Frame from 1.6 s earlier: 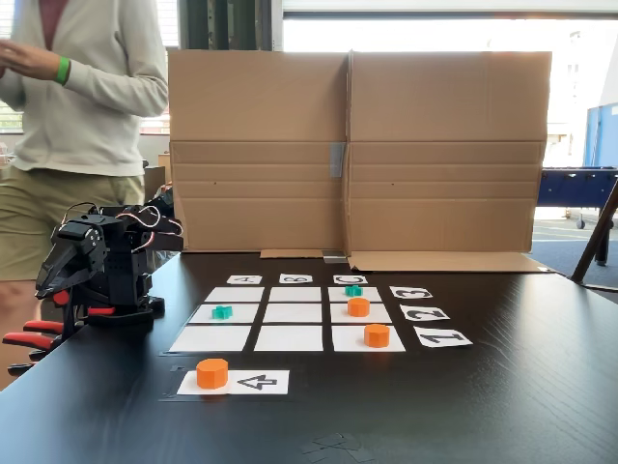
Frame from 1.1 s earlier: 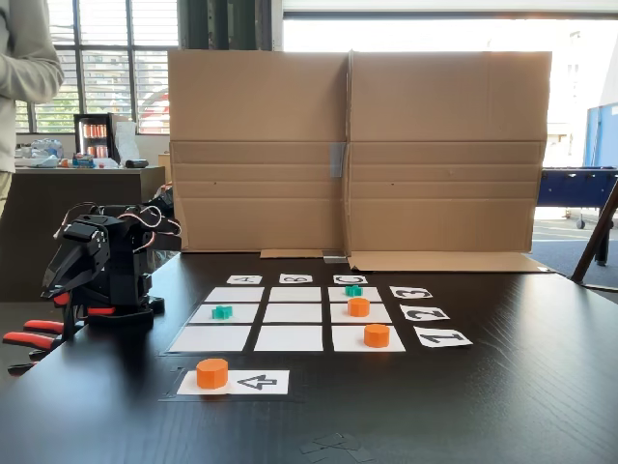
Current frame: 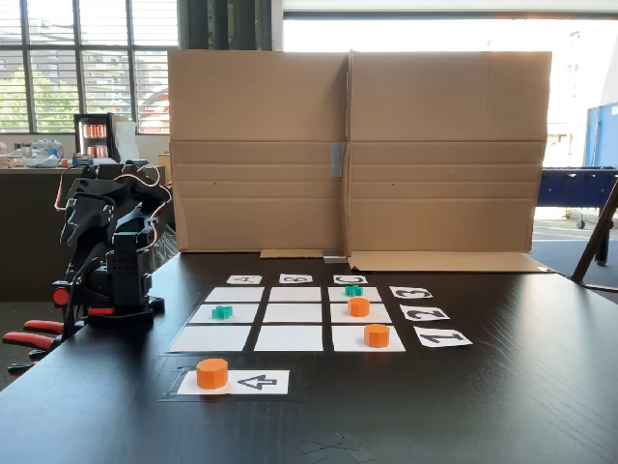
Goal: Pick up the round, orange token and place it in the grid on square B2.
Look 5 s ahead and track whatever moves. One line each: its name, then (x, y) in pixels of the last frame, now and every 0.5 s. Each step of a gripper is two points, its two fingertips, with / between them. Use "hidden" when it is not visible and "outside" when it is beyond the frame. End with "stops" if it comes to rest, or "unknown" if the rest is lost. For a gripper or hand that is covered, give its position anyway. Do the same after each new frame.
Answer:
round orange token: (211, 373) (211, 373) (211, 373) (211, 373) (211, 373) (211, 373) (211, 373) (211, 373) (211, 373) (210, 373) (199, 330)
black robot gripper: (68, 281)/(62, 244) (92, 282)/(104, 255) (116, 283)/(145, 266) (143, 292)/(186, 284) (180, 336)/(222, 333) (195, 355)/(239, 356) (202, 366)/(247, 371) (201, 369)/(239, 381) (202, 370)/(222, 384) (201, 370)/(217, 384) (191, 328)/(205, 339)

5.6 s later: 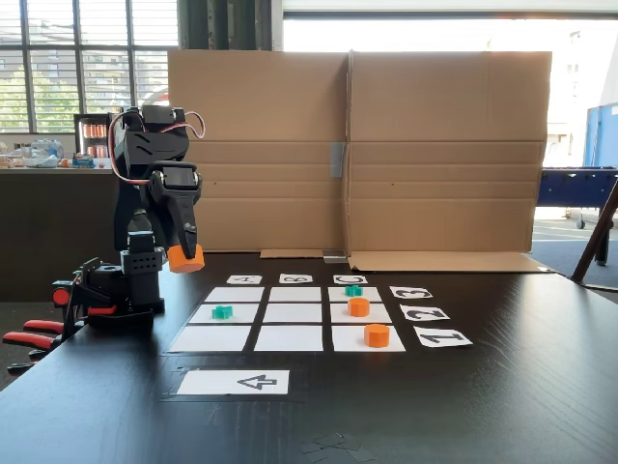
round orange token: (185, 258) (216, 267) (247, 276) (278, 285) (284, 296) (291, 306) stops
black robot gripper: (178, 256)/(190, 259) (207, 267)/(224, 269) (237, 278)/(257, 279) (267, 289)/(291, 289) (272, 298)/(300, 299) (278, 306)/(310, 308) (270, 301)/(332, 289) (252, 264)/(278, 242) (145, 279)/(156, 267) (39, 294)/(35, 292) (39, 294)/(35, 292)

